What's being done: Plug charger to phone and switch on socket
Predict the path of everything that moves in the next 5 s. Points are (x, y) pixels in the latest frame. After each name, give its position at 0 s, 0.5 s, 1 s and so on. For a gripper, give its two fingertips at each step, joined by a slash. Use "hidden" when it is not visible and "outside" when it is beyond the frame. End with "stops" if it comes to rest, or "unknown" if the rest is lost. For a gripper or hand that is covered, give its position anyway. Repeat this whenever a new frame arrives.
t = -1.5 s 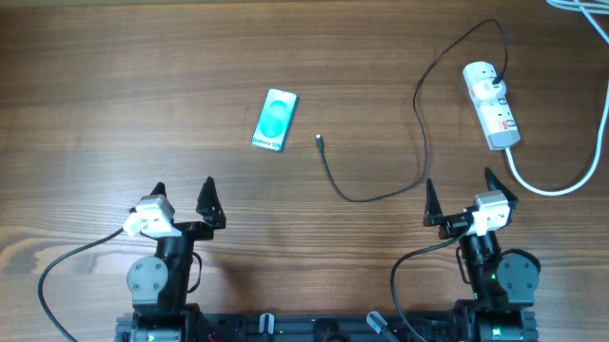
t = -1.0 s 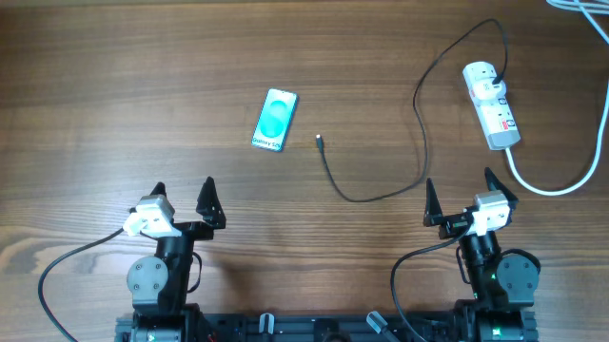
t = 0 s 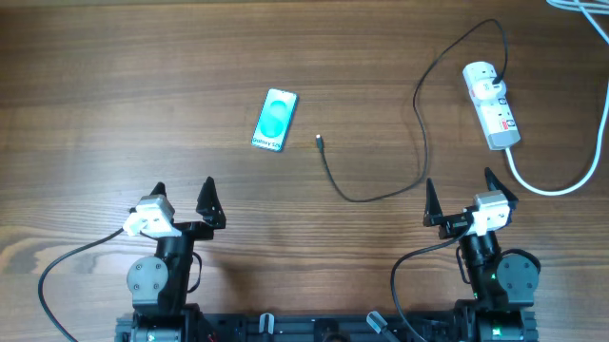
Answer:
robot's left gripper: (163, 184)/(208, 179) (163, 184)/(208, 179) (163, 184)/(208, 179) (163, 184)/(208, 179) (161, 181)/(207, 176) (132, 175)/(191, 180) (146, 120)/(204, 117) (198, 131)/(241, 111) (222, 126)/(231, 121) (251, 134)/(257, 132) (246, 132)/(291, 128)

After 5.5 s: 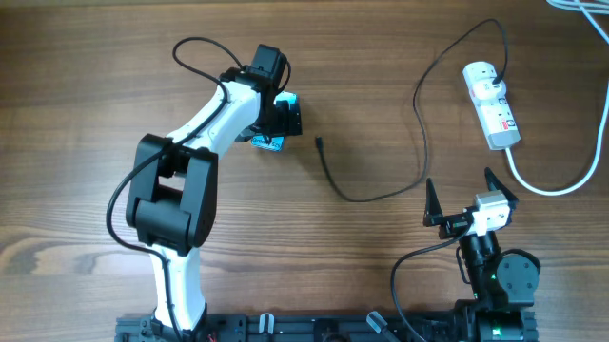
blue Galaxy S25 phone: (275, 120) (274, 121) hidden hidden (274, 122) (275, 126) (273, 160) (272, 168) stops
robot's left gripper: (253, 134)/(294, 130) (256, 142)/(289, 139) (258, 147)/(299, 147) (258, 116)/(299, 114) (256, 118)/(290, 117) (261, 129)/(290, 128) (258, 169)/(288, 168) (257, 168)/(299, 165) (258, 168)/(296, 165) (254, 166)/(288, 161) (257, 165)/(287, 161)
robot's right gripper: (430, 179)/(484, 169) (430, 179)/(484, 169) (430, 179)/(484, 169) (430, 179)/(484, 169) (430, 179)/(484, 169) (430, 179)/(484, 169) (430, 179)/(484, 169) (430, 179)/(484, 169) (430, 179)/(484, 169) (430, 179)/(484, 169) (414, 187)/(465, 167)

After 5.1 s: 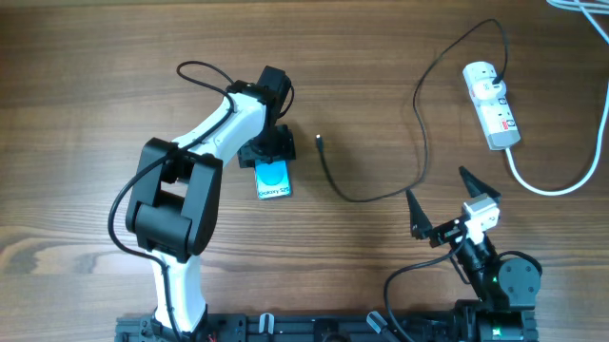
blue Galaxy S25 phone: (270, 169) (282, 170) (285, 170) (288, 169) (288, 169) (287, 173) (287, 176) (285, 178) (282, 176) (281, 174) (281, 141)
robot's left gripper: (258, 165)/(288, 161) (269, 166)/(298, 157) (273, 166)/(307, 155) (275, 168)/(310, 162) (273, 169)/(303, 165) (271, 174)/(300, 170) (271, 176)/(300, 170) (271, 177)/(305, 172) (270, 176)/(310, 170) (267, 174)/(306, 169) (276, 135)/(297, 127)
robot's right gripper: (409, 191)/(458, 169) (391, 140)/(422, 121) (331, 151)/(344, 154) (328, 163)/(344, 165) (308, 176)/(326, 171) (290, 182)/(316, 180) (283, 183)/(300, 187) (272, 184)/(294, 190) (285, 184)/(290, 185) (286, 185)/(287, 186) (284, 153)/(285, 153)

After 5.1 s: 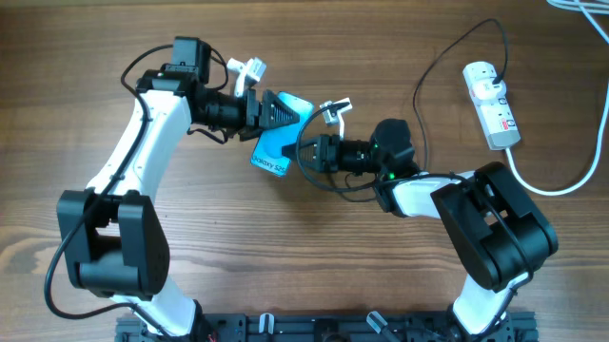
blue Galaxy S25 phone: (282, 133) (290, 139) (293, 144) (295, 150) (298, 136) (299, 127) (300, 121) (304, 123) (308, 127) (310, 129) (286, 135)
robot's left gripper: (283, 126)/(299, 119) (294, 127)/(301, 122) (300, 134)/(301, 133) (301, 139)/(301, 139) (303, 125)/(303, 125) (304, 115)/(304, 115) (307, 107)/(307, 107) (316, 117)/(318, 115) (316, 125)/(318, 124) (317, 126)/(317, 125) (296, 135)/(297, 134)
robot's right gripper: (283, 151)/(283, 152) (292, 158)/(292, 158) (297, 164)/(297, 164) (300, 170)/(299, 171) (296, 171)/(296, 171) (296, 159)/(295, 159) (295, 145)/(295, 145) (303, 148)/(302, 148) (307, 153)/(307, 153) (308, 153)/(307, 154) (307, 149)/(307, 161)

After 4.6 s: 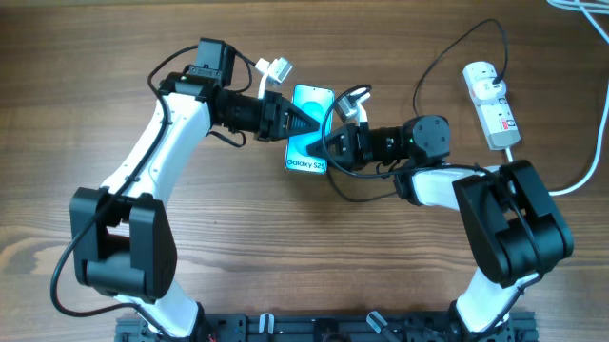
blue Galaxy S25 phone: (310, 129) (280, 136) (267, 142) (259, 135) (249, 124) stops
black charger cable: (419, 118) (419, 118) (419, 118) (419, 118) (419, 118) (419, 118) (419, 118) (429, 117) (446, 115) stops
robot's left gripper: (317, 127)/(318, 127) (279, 135)/(280, 134) (260, 138)/(261, 138) (257, 135)/(258, 135) (245, 116)/(246, 115) (251, 119)/(252, 119) stops
robot's right gripper: (309, 150)/(307, 155) (308, 152)/(309, 163) (308, 159)/(321, 166) (320, 144)/(347, 153) (333, 118)/(364, 115) (322, 167)/(326, 166) (329, 184)/(347, 177) (366, 197)/(392, 188) (381, 180)/(412, 175) (380, 143)/(394, 142) (383, 144)/(391, 143)

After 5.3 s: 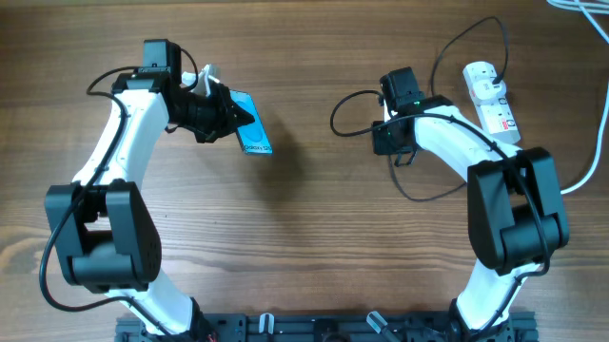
blue Galaxy S25 phone: (250, 123) (250, 123) (262, 94) (267, 79) (277, 75) (279, 66) (267, 54) (263, 49) (263, 45) stops
black charger cable: (448, 115) (447, 115) (422, 116) (402, 116) (394, 115) (391, 111) (389, 108) (389, 106) stops
robot's left gripper: (251, 121)/(252, 121) (251, 121)/(252, 121) (267, 90)/(267, 89) (275, 78)/(275, 78) (277, 68)/(277, 68) (285, 59)/(285, 59) (268, 50)/(268, 49) (267, 41)/(267, 40) (269, 41)/(269, 40) stops
robot's right gripper: (387, 145)/(389, 145) (385, 146)/(386, 146) (348, 151)/(348, 151) (313, 149)/(312, 148) (290, 147)/(290, 147) (284, 132)/(284, 132) (281, 120)/(281, 120) (279, 113)/(279, 113) (278, 108)/(278, 108) stops

